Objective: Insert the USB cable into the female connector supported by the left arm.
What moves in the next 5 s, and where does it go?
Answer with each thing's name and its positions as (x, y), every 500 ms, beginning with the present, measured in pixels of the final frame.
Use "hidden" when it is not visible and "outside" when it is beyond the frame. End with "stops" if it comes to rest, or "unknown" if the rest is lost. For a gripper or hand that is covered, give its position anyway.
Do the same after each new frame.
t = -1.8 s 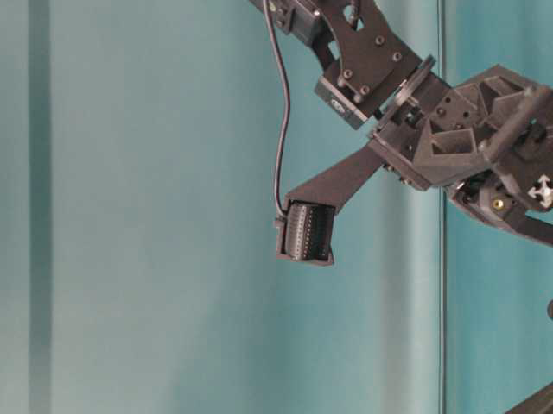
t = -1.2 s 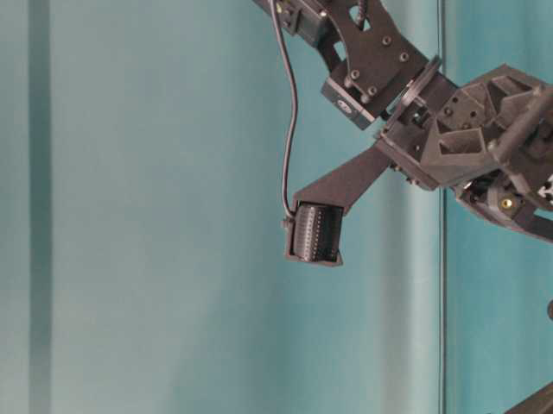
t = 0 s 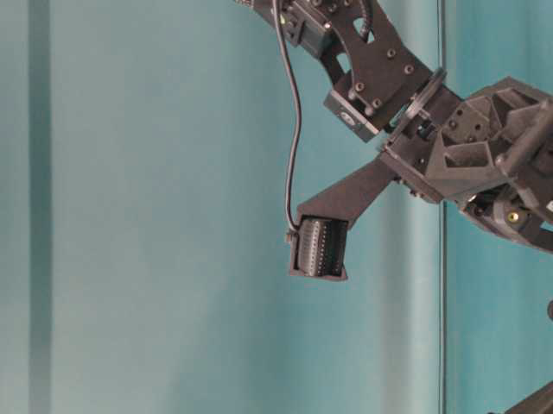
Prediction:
dark round connector: (550, 310) (550, 305) (551, 299) (551, 295) (551, 291) (551, 282) (550, 268) (550, 263) stops

